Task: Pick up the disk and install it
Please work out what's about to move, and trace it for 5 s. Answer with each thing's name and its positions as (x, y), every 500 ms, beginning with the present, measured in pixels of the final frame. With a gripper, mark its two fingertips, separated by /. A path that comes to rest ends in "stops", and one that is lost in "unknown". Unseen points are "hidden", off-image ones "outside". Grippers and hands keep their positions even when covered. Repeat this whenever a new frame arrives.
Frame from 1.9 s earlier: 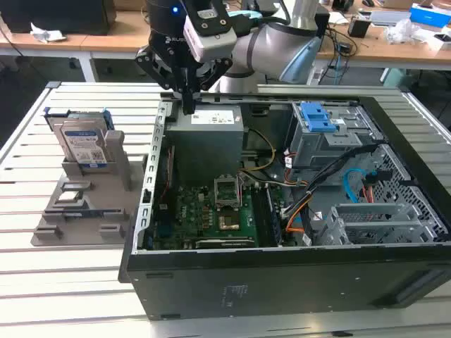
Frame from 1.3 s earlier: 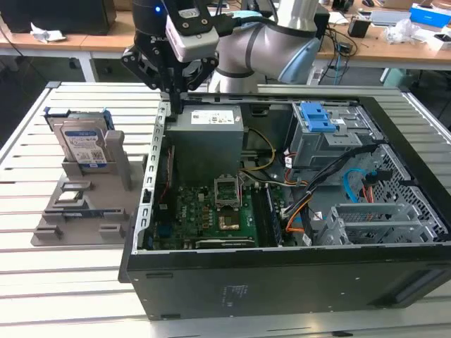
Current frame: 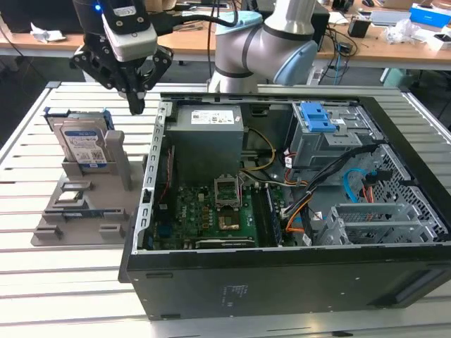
black two-finger gripper: (135, 114)/(140, 113) (121, 114)/(127, 113) (104, 114)/(110, 113) (86, 114)/(92, 113) (70, 114)/(76, 113) (58, 114)/(64, 113) (44, 114)/(50, 113) (33, 114)/(39, 113) (25, 113)/(31, 113) outside outside

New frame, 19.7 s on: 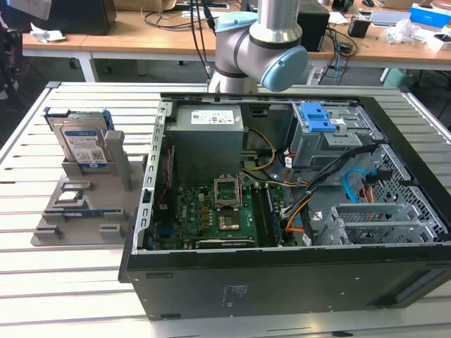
black two-finger gripper: (20, 114)/(23, 111) (20, 114)/(23, 111) (20, 114)/(23, 111) (19, 114)/(23, 110) (18, 115)/(24, 107) (17, 116)/(25, 105) (16, 116)/(26, 102) (17, 115)/(28, 99) (21, 111)/(32, 95) (25, 106)/(36, 90) (28, 103)/(39, 87)

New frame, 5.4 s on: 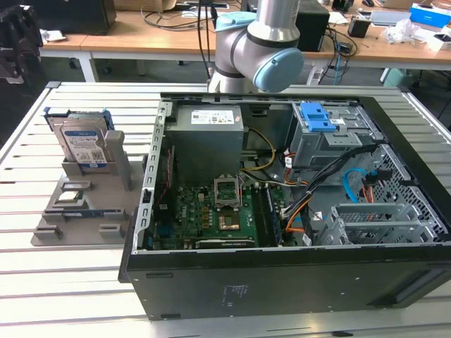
black two-finger gripper: (30, 101)/(41, 86) (33, 104)/(44, 89) (37, 107)/(48, 92) (42, 109)/(52, 93) (46, 111)/(56, 94) (49, 113)/(59, 96) (52, 114)/(62, 98) (55, 116)/(65, 100) (58, 119)/(68, 102) (62, 123)/(71, 106) (65, 125)/(74, 108)

